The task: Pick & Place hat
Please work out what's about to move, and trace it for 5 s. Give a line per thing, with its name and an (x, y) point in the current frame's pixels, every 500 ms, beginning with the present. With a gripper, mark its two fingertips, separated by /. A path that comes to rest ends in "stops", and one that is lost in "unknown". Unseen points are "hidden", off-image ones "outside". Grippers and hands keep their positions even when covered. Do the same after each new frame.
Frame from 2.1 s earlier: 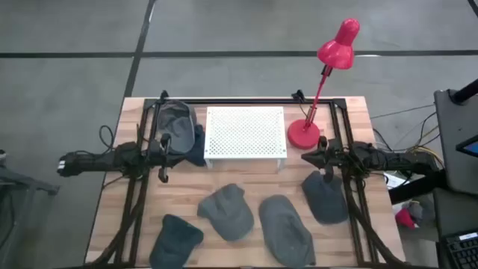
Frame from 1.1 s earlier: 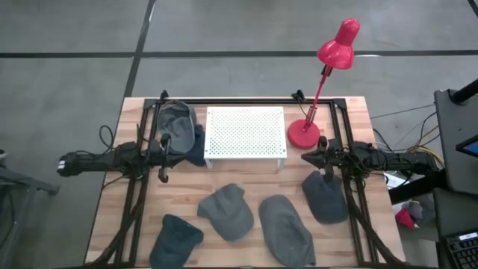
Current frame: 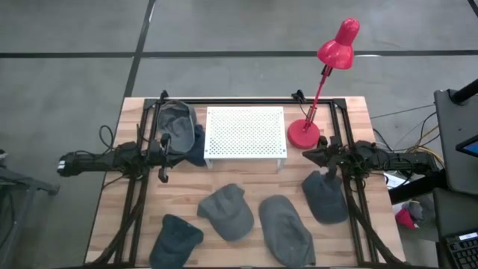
robot's left gripper: (190, 157)/(190, 157) (184, 141)/(184, 141) (182, 142)/(182, 142) (178, 140)/(178, 140) (179, 139)/(179, 139) (194, 147)/(194, 147) (194, 151)/(194, 151) (193, 156)/(193, 156) (195, 162)/(195, 162) (203, 159)/(203, 159) (186, 155)/(186, 155)
robot's right gripper: (303, 154)/(303, 153) (318, 142)/(317, 142) (319, 156)/(319, 156) (313, 168)/(313, 168) (310, 170)/(310, 169) (310, 170)/(310, 169) (310, 169)/(310, 169) (309, 168)/(310, 167) stops

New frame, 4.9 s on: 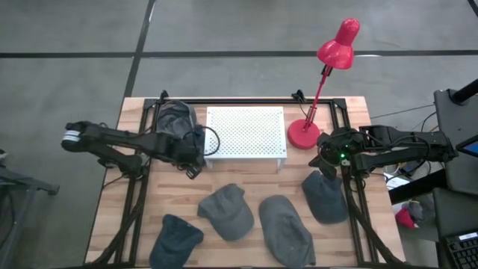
robot's left gripper: (189, 158)/(189, 158) (184, 150)/(184, 150) (185, 147)/(186, 147) (185, 147)/(189, 151) (182, 144)/(187, 148) (179, 144)/(184, 148) (178, 149)/(183, 153) (182, 126)/(188, 126) (190, 119)/(195, 119) (188, 117)/(196, 117) (188, 121)/(196, 121)
robot's right gripper: (309, 166)/(309, 165) (308, 163)/(308, 163) (308, 163)/(308, 163) (308, 161)/(308, 160) (302, 159)/(302, 158) (297, 160)/(297, 159) stops

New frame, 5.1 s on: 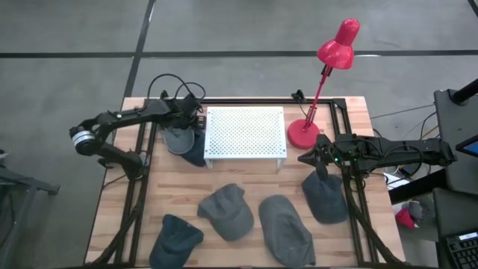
grey baseball cap: (177, 126) (174, 126) (173, 118) (183, 100) (199, 89) (213, 86) (219, 89) (215, 95) (220, 102) (227, 107) (227, 115)
robot's left gripper: (187, 122)/(196, 123) (186, 126)/(189, 126) (179, 115)/(179, 115) (178, 93)/(178, 93) (198, 87)/(198, 87) (207, 85)/(207, 85) (209, 89)/(209, 89) (206, 99)/(206, 99) (214, 107)/(214, 107) (222, 112)/(222, 112) (220, 120)/(220, 120)

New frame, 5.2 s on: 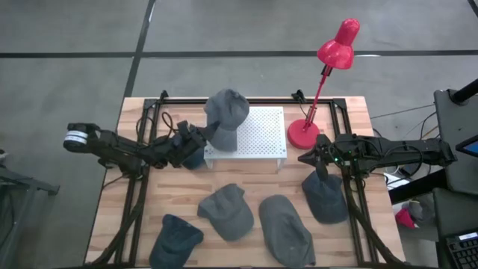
grey baseball cap: (226, 118) (227, 122) (229, 123) (231, 125) (229, 125) (227, 126) (226, 127) (225, 128) stops
robot's left gripper: (220, 122)/(220, 122) (221, 126)/(221, 126) (223, 129)/(223, 129) (223, 129)/(223, 129) (222, 130)/(222, 130) (218, 132)/(218, 132) (217, 134)/(218, 135) (214, 134)/(217, 136) stops

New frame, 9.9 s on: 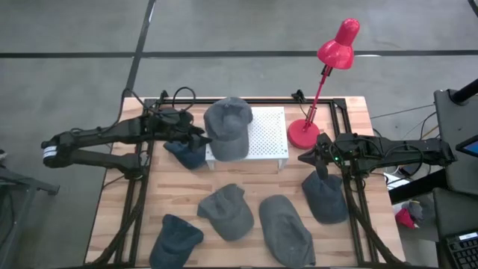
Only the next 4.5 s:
robot's left gripper: (205, 131)/(212, 139) (200, 125)/(207, 133) (204, 151)/(206, 158) (201, 190)/(206, 193) (201, 208)/(212, 210) (190, 201)/(203, 205) (194, 203)/(208, 206) (199, 209)/(212, 213) stops

